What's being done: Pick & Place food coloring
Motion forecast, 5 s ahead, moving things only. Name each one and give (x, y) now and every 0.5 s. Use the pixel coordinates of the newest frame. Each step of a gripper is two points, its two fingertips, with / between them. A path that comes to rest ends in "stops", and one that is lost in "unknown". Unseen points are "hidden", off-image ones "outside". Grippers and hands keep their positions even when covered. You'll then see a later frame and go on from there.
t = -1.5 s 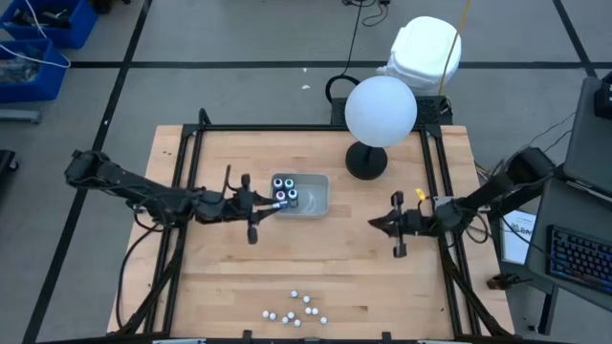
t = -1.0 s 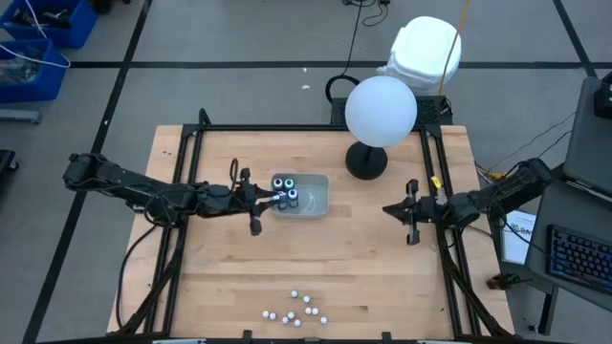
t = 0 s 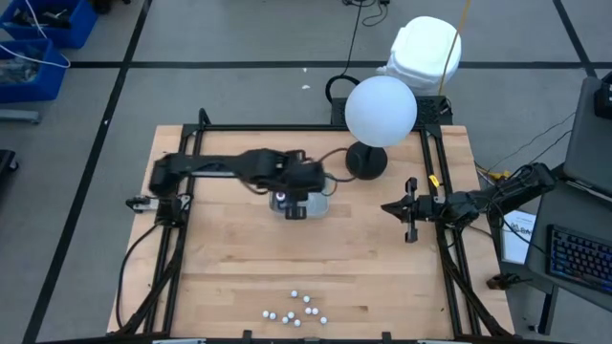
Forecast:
robot's left gripper: (307, 184)/(306, 188) (309, 187)/(308, 192) (306, 188)/(305, 193) (309, 193)/(308, 197) (309, 198)/(308, 201) (311, 197)/(309, 201) (310, 199)/(309, 203) (309, 198)/(307, 205) (310, 196)/(305, 209) (299, 189)/(297, 198) (278, 190)/(278, 190)

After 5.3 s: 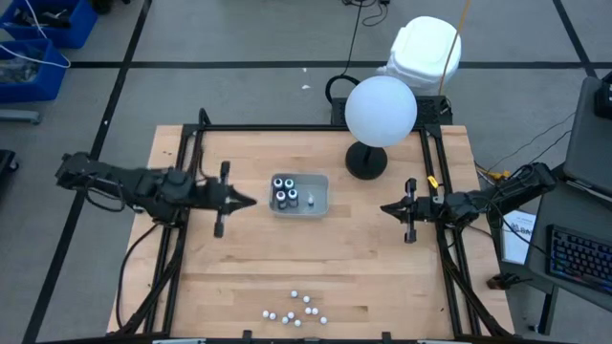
robot's left gripper: (259, 201)/(259, 201) (248, 205)/(248, 205) (248, 208)/(248, 209) stops
robot's right gripper: (381, 207)/(381, 207) (380, 209)/(380, 209) (379, 210)/(379, 210) (371, 206)/(371, 206) (322, 230)/(322, 230) (286, 272)/(286, 272) (289, 287)/(289, 286) (287, 291)/(287, 280) (287, 297)/(286, 286) (288, 297)/(287, 286) (292, 296)/(291, 286)

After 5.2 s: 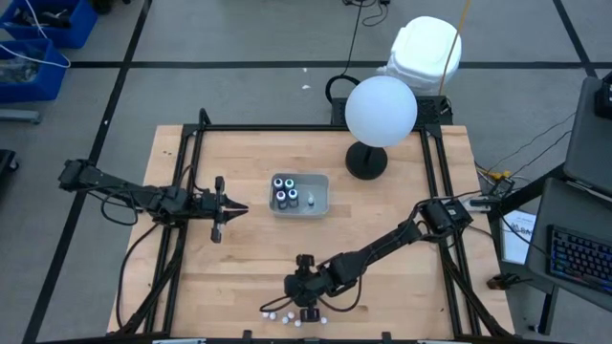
small white-capped food coloring bottle: hidden hidden hidden hidden hidden hidden (353, 218) (339, 211) (318, 195) (313, 189) (312, 187)
robot's right gripper: (293, 297)/(292, 287) (293, 298)/(292, 288) (293, 294)/(292, 288) (291, 290)/(290, 286) (294, 269)/(294, 265) (329, 244)/(329, 240) (348, 218)/(349, 215) (336, 214)/(337, 211) (312, 191)/(313, 188) (309, 185)/(310, 182) (307, 186)/(308, 183)

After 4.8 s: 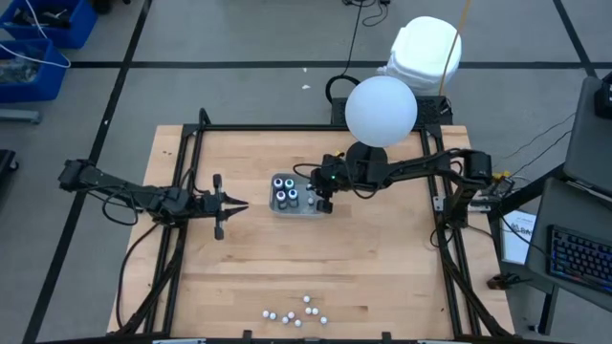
robot's right gripper: (309, 186)/(309, 184) (309, 186)/(310, 183) (308, 187)/(308, 184) (308, 189)/(308, 186) (309, 188)/(310, 186) (307, 188)/(308, 183) (304, 183)/(305, 177) (302, 197)/(302, 190) (315, 236)/(314, 232) (325, 263)/(325, 262) (321, 286)/(321, 286)

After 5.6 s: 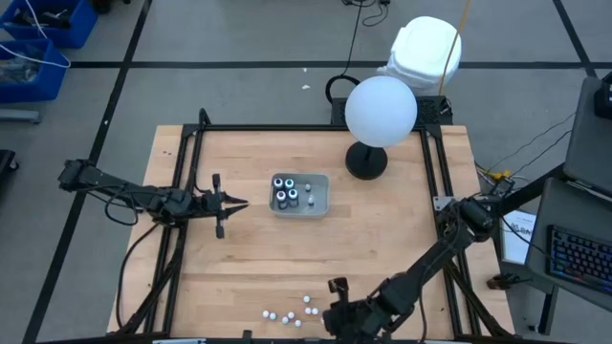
robot's right gripper: (324, 320)/(324, 320) (326, 326)/(324, 321) (330, 326)/(327, 313) (330, 330)/(325, 318) (327, 327)/(321, 316) (320, 332)/(315, 321) (322, 330)/(318, 319) (322, 327)/(317, 315) (323, 328)/(319, 318) (322, 325)/(320, 321) (325, 323)/(324, 319)

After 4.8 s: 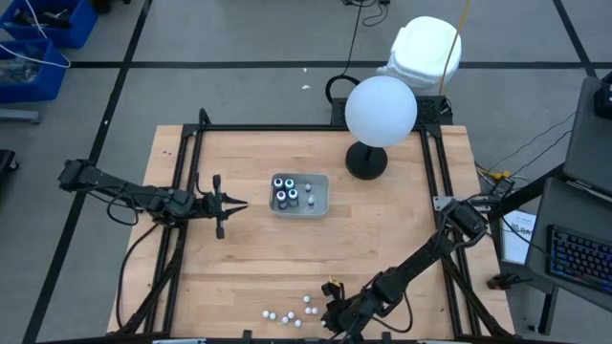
small white-capped food coloring bottle: (324, 321) (329, 296) (324, 236) hidden hidden (316, 194) (315, 183) hidden hidden hidden hidden
robot's right gripper: (323, 326)/(321, 322) (327, 299)/(326, 295) (321, 233)/(321, 230) (318, 220)/(318, 217) (318, 221)/(318, 218) (309, 194)/(309, 191) (311, 185)/(312, 182) (311, 186)/(312, 184) (309, 185)/(310, 182) (304, 194)/(305, 192) (301, 199)/(302, 197)

